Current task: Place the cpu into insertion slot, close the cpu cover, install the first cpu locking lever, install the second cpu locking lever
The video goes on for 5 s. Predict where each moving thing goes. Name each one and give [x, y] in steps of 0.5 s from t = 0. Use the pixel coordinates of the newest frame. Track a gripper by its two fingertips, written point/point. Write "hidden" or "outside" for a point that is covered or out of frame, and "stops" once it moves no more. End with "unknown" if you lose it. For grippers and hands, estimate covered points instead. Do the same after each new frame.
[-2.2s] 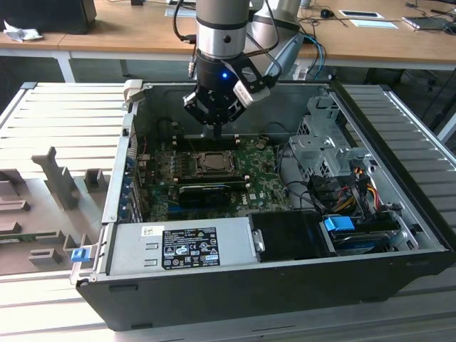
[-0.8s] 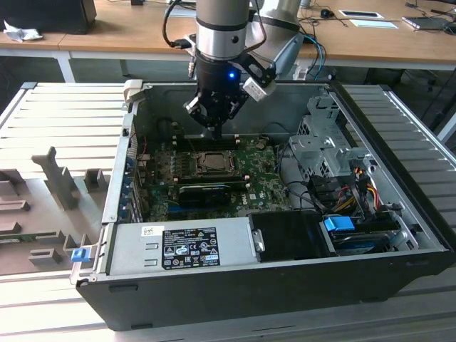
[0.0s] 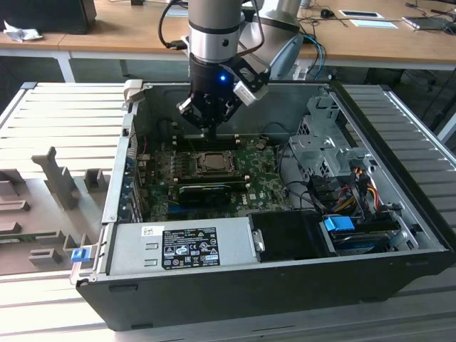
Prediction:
first metal CPU locking lever: [191, 143] [191, 143] [191, 143] [191, 143] [191, 143] [191, 143] [191, 143] [191, 143] [193, 143] [200, 143] [211, 146]
gripper: [211, 146]/[211, 146] [212, 147]/[211, 147] [208, 148]/[208, 148] [197, 149]/[197, 149] [187, 149]/[186, 149] [179, 148]/[179, 149] [178, 145]/[177, 145] [181, 142]/[181, 142] [190, 141]/[190, 142] [202, 141]/[202, 141] [205, 139]/[205, 139]

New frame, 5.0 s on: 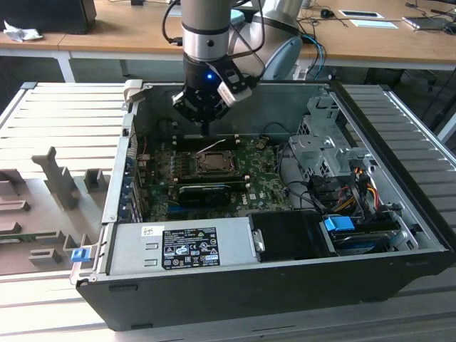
gripper: [205, 139]/[205, 139] [205, 138]/[205, 138] [206, 142]/[206, 142] [210, 144]/[210, 144] [212, 146]/[212, 146] [214, 147]/[214, 147] [216, 148]/[215, 148] [218, 149]/[217, 149] [219, 150]/[219, 150] stops

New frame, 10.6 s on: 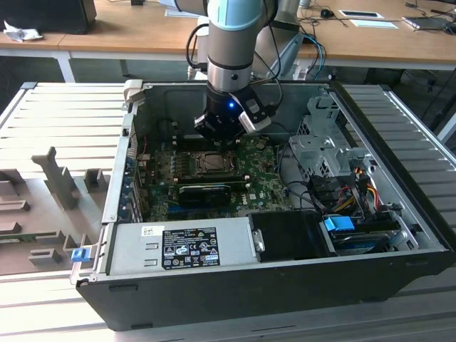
gripper: [224, 157]/[223, 157] [224, 155]/[224, 155] [225, 156]/[224, 156] [225, 157]/[225, 157] [226, 162]/[226, 162] [226, 161]/[226, 161] [227, 167]/[227, 167] [228, 171]/[228, 171] stops

